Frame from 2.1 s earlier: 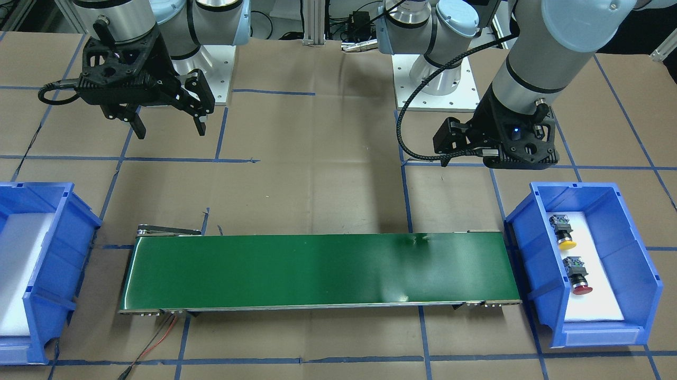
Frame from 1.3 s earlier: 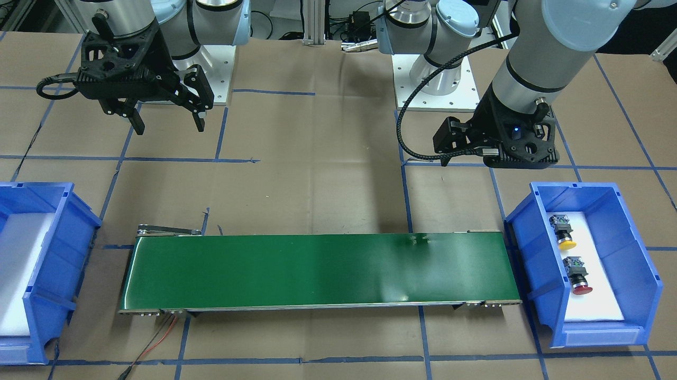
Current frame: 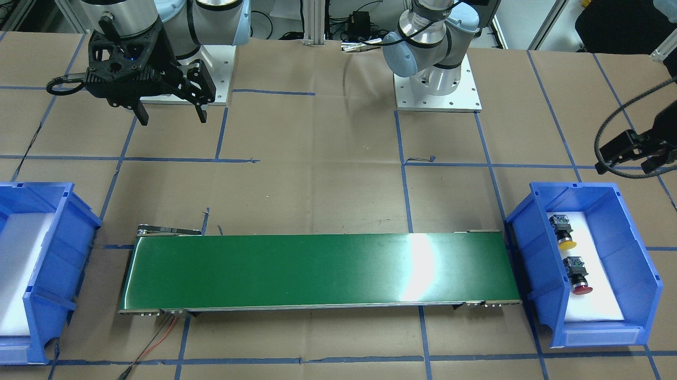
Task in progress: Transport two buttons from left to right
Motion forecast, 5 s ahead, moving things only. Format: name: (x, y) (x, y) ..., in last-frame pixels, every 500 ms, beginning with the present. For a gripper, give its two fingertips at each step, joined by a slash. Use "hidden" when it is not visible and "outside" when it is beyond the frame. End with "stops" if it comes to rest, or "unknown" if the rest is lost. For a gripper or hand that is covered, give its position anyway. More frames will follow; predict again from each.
yellow push button: (563, 231) (563, 231) (563, 231) (563, 231) (563, 231) (563, 231) (566, 229) (575, 233) (585, 239) (589, 246) (533, 256)
robot's left gripper: (642, 170)/(599, 171) (642, 193)/(602, 197) (616, 228)/(577, 231) (596, 237)/(559, 238) (577, 235)/(542, 235) (575, 233)/(546, 233) (569, 230)/(553, 231) (608, 223)/(591, 223) (640, 220)/(621, 220) (591, 246)/(571, 248) (517, 264)/(497, 267)

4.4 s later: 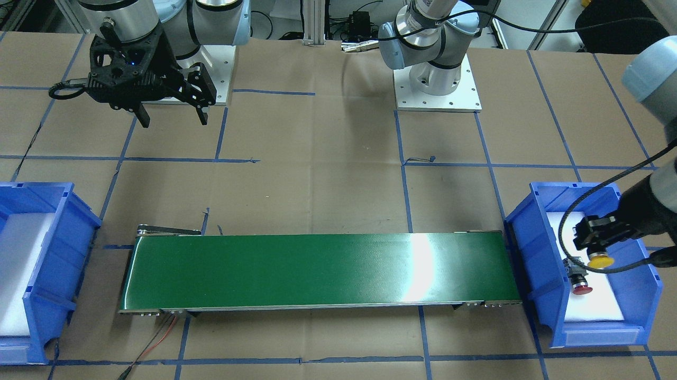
yellow push button: (594, 245) (538, 255) (483, 264) (467, 267) (455, 269) (444, 269) (434, 270) (424, 270) (415, 270) (405, 270) (396, 270)
robot's left gripper: (600, 242)/(580, 244) (522, 263)/(502, 267) (487, 260)/(469, 264) (470, 263)/(452, 266) (480, 261)/(447, 267) (509, 246)/(464, 253) (551, 233)/(503, 239) (620, 232)/(573, 237) (650, 235)/(607, 240) (636, 259)/(596, 264) (614, 273)/(575, 276)

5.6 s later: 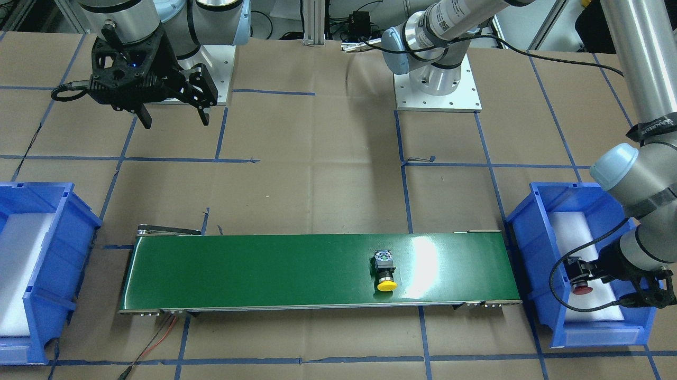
yellow push button: (384, 270) (374, 271) (365, 271) (356, 271) (345, 272) (335, 272) (323, 272) (312, 272) (302, 272) (291, 273) (280, 273)
red push button: (578, 275) (576, 275) (588, 266) (613, 251) (586, 248) (541, 250) (503, 257) (483, 263) (478, 265) (474, 266) (470, 267)
robot's left gripper: (601, 279)/(564, 282) (590, 277)/(562, 279) (581, 271)/(566, 272) (620, 250)/(602, 251) (640, 235)/(621, 237) (561, 247)/(541, 250) (503, 255)/(485, 259) (489, 262)/(471, 265) (484, 262)/(467, 265) (483, 264)/(467, 267) (494, 264)/(465, 270)
robot's right gripper: (205, 123)/(153, 125) (205, 123)/(153, 126) (205, 123)/(153, 125) (205, 122)/(153, 125) (205, 122)/(152, 125) (205, 122)/(153, 125) (205, 122)/(152, 125) (205, 122)/(152, 125) (206, 123)/(153, 126) (206, 126)/(154, 128) (205, 151)/(151, 153)

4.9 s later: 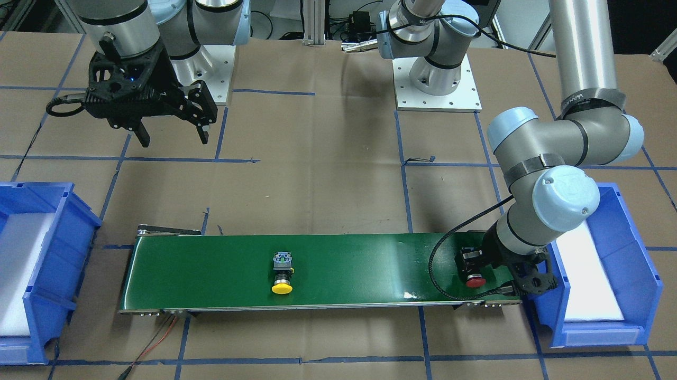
yellow push button: (282, 273) (272, 273) (261, 273) (249, 273) (239, 274) (227, 275) (214, 276) (203, 277) hidden hidden hidden
red push button: (472, 267) (461, 267) (450, 267) (440, 267) (430, 268) (421, 268) (410, 269) (400, 269) (391, 269) (382, 269) (373, 269)
robot's left gripper: (490, 264)/(465, 269) (516, 258)/(474, 265) (523, 221)/(477, 229) (494, 182)/(446, 188) (486, 161)/(438, 166) stops
robot's right gripper: (204, 142)/(151, 145) (206, 183)/(154, 185) (212, 212)/(162, 213) (218, 235)/(171, 235) (232, 251)/(187, 252) (242, 259)/(200, 260) (237, 268)/(204, 269) (211, 272)/(192, 273) (134, 280)/(110, 282) (19, 243)/outside outside

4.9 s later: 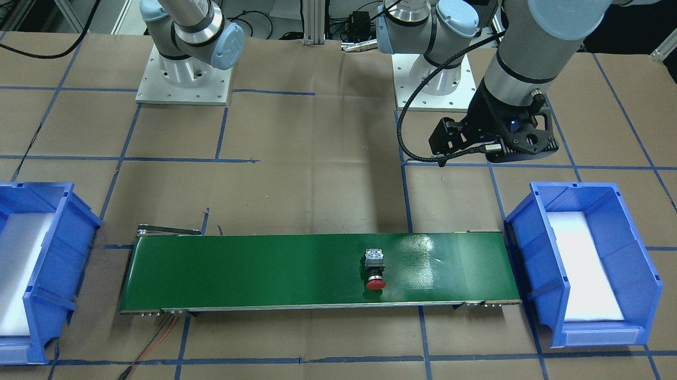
red push button: (374, 269) (366, 270) (357, 270) (348, 270) (337, 270) (326, 270) (316, 271) (306, 271) (296, 271) (286, 271) (275, 272)
robot's right gripper: outside (24, 231)/(3, 232) (49, 231)/(30, 232) (59, 230)/(31, 232) (49, 231)/(4, 234) (15, 226)/outside (37, 247)/outside (172, 248)/(118, 242) (203, 243)/(151, 239) (211, 239)/(162, 236) (224, 249)/(178, 248)

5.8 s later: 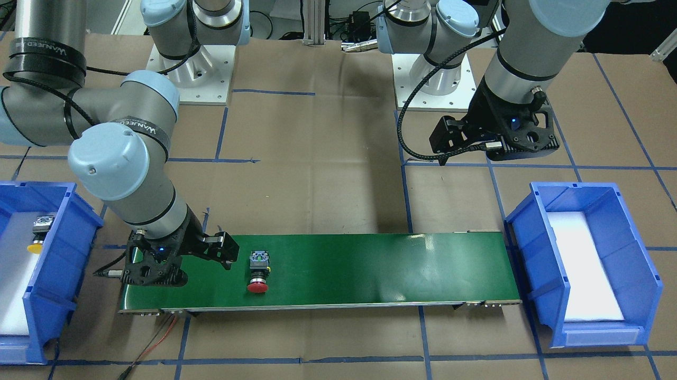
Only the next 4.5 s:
red push button: (258, 272) (247, 272) (236, 272) (213, 272) (183, 272) (161, 272) hidden hidden (2, 271) (7, 274)
robot's right gripper: (228, 264)/(182, 262) (237, 264)/(193, 263) (244, 265)/(201, 265) (244, 266)/(206, 266) (223, 269)/(203, 269) (139, 260)/(114, 259) outside outside (9, 271)/outside (23, 271)/(2, 274)

